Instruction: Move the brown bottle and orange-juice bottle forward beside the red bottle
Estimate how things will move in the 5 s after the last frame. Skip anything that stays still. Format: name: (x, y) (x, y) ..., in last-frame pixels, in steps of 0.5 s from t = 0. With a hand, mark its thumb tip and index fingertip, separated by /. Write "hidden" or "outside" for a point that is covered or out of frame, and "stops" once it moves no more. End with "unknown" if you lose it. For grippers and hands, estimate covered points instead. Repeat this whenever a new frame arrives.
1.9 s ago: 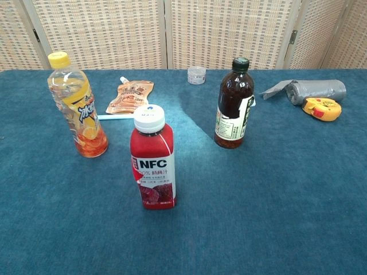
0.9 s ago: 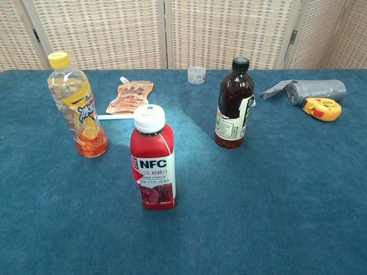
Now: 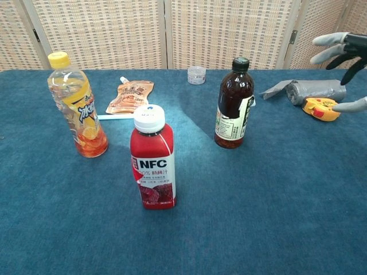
brown bottle with dark cap: (235, 106) (235, 106) (235, 106) (236, 108) (243, 105) (260, 107) (271, 139) (267, 154) (264, 158) stops
right robot hand: (334, 108)/(314, 42) (272, 110)/(257, 52) (245, 118)/(236, 65) (233, 121)/(227, 84) (234, 122)/(226, 93) (252, 130)/(236, 100) (263, 165)/(241, 131) (261, 179)/(240, 146) (261, 183)/(233, 142) (264, 181)/(228, 109) (298, 165)/(253, 86)

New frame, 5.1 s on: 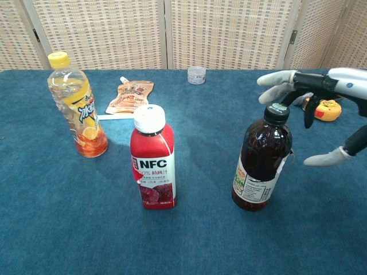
orange drink bottle with yellow cap: (77, 107) (77, 107) (77, 107) (77, 107) (77, 107) (77, 107) (77, 107) (77, 107) (75, 108) (67, 107) (53, 99)
left robot hand: outside outside outside (9, 131)/(17, 76) (39, 124)/(47, 78) (60, 123)/(65, 82) (76, 121)/(79, 86) (89, 119)/(92, 90) (92, 114)/(97, 97) (86, 110)/(91, 92) (75, 102)/(79, 81)

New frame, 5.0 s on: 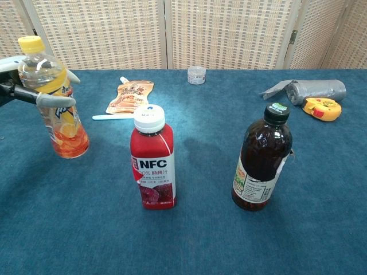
orange drink bottle with yellow cap: (53, 99) (33, 102) (29, 119) (34, 132) (42, 140) (47, 147) (45, 150) (40, 152) (37, 151) stops
left robot hand: (75, 102)/(79, 81) (52, 108)/(64, 82) (50, 129)/(64, 98) (57, 144)/(71, 109) (67, 153)/(79, 117) (72, 161)/(83, 123) (67, 166)/(80, 108) (58, 167)/(73, 101) (43, 168)/(59, 102) (30, 172)/(46, 107) outside

